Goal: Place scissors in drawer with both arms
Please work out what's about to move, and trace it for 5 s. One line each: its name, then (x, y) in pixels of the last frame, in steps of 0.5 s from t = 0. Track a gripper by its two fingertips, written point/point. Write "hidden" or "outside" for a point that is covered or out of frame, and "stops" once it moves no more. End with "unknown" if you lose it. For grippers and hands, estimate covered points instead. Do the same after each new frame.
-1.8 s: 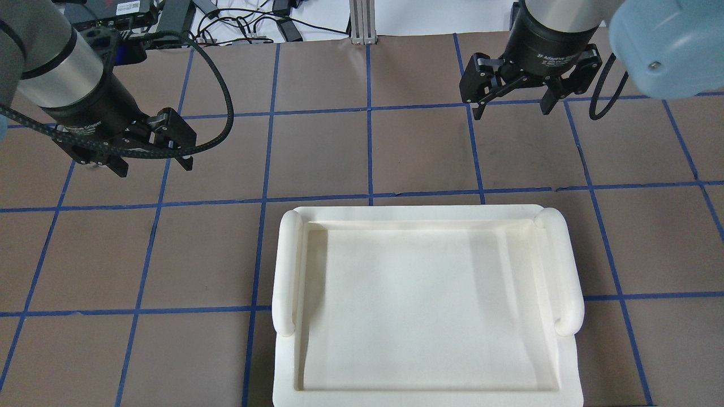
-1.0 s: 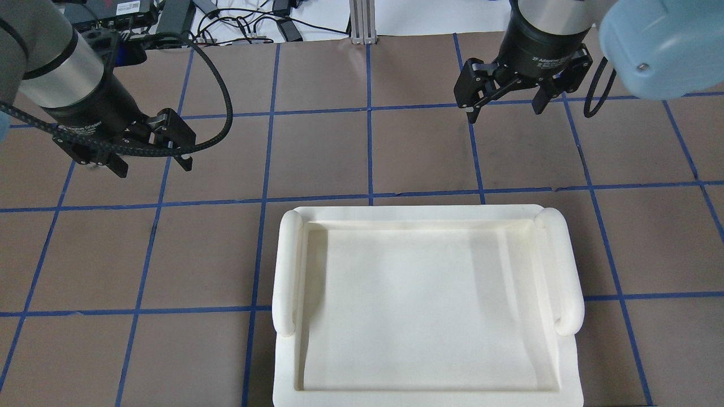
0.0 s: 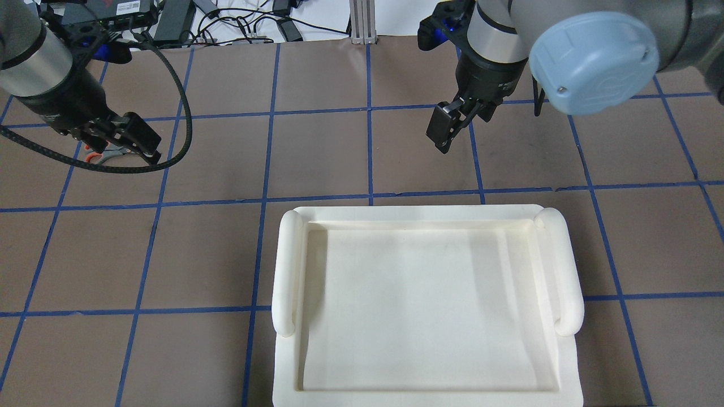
robot's left gripper: (78, 143)/(117, 163) (75, 139)/(99, 167) (89, 138)/(101, 170) (104, 134)/(108, 167) (106, 137)/(105, 170) (110, 140)/(107, 170) (114, 140)/(111, 170) (119, 140)/(115, 169) (122, 143)/(119, 167) (123, 148)/(121, 162) (123, 144)/(120, 156)
robot's right gripper: (440, 161)/(475, 130) (425, 180)/(445, 144) (400, 194)/(414, 158) (394, 205)/(397, 168) (395, 207)/(393, 170) (400, 218)/(400, 182) (404, 225)/(406, 190) stops

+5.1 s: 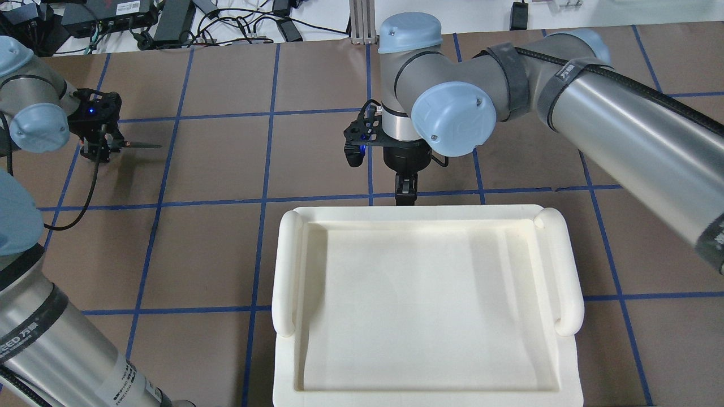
orange-handled scissors: (116, 144) (111, 133) (109, 126) (102, 119) (103, 120) (103, 122) stops
wooden drawer with white handle: hidden hidden hidden hidden hidden hidden hidden hidden (405, 240) (404, 233) (402, 224)
robot's left gripper: (123, 141)/(120, 154) (117, 131)/(113, 144) (112, 121)/(107, 135) (109, 115)/(103, 130) (110, 117)/(103, 132) (109, 120)/(102, 135) (109, 122)/(102, 137) stops
robot's right gripper: (406, 227)/(408, 192) (402, 223)/(406, 190) (405, 227)/(408, 194) (407, 230)/(410, 197) (407, 229)/(409, 196) (407, 229)/(409, 197) (405, 224)/(407, 191) (403, 216)/(405, 182) (401, 202)/(401, 167) (398, 192)/(397, 156) (396, 183)/(396, 147)

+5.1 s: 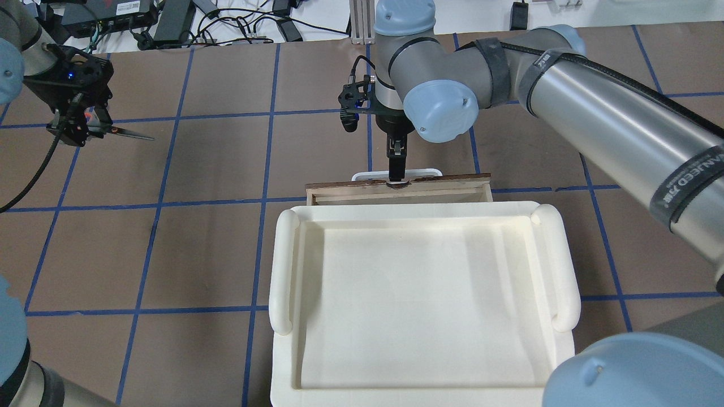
orange-handled scissors: (103, 128) (103, 129) (103, 129) (104, 130) (106, 131) (107, 132) (111, 131) (134, 126) (204, 121) (275, 129) (326, 149)
wooden drawer with white handle: (402, 222) (404, 207) (404, 201) (403, 196) stops
robot's left gripper: (110, 127)/(102, 141) (110, 127)/(102, 142) (111, 128)/(103, 142) (112, 128)/(104, 142) (114, 130)/(106, 144) (115, 130)/(107, 144) (119, 129)/(111, 143) (142, 121)/(134, 135) (214, 116)/(206, 130) (286, 120)/(279, 136) (330, 145)/(322, 161)
robot's right gripper: (395, 180)/(395, 144) (398, 165)/(399, 130) (400, 158)/(400, 124) (397, 152)/(398, 119) (395, 150)/(397, 117) (396, 148)/(400, 114) (400, 136)/(415, 102) (450, 110)/(488, 81) (469, 113)/(529, 101) (478, 113)/(543, 109) (484, 117)/(550, 113)

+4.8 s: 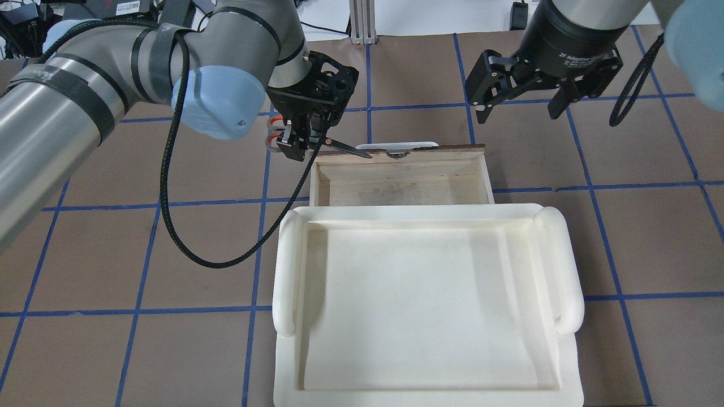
orange-handled scissors: (316, 139) (346, 167) (362, 178) (363, 185) (364, 192) (364, 196) stops
robot's left gripper: (319, 135)/(312, 151) (352, 162)/(344, 178) (366, 177)/(358, 193) (370, 186)/(362, 201) (373, 188)/(365, 204) (375, 178)/(363, 209) (369, 159)/(368, 193) (310, 114)/(338, 138) (222, 95)/(273, 102) (162, 108)/(215, 107) (153, 136)/(208, 134)
robot's right gripper: (481, 116)/(547, 113) (492, 117)/(559, 114) (494, 117)/(561, 115) (494, 121)/(560, 119) (494, 122)/(559, 120) (501, 123)/(568, 118) (520, 122)/(587, 112) (517, 121)/(582, 113) (516, 122)/(581, 113) (523, 125)/(588, 113) (523, 123)/(587, 109)

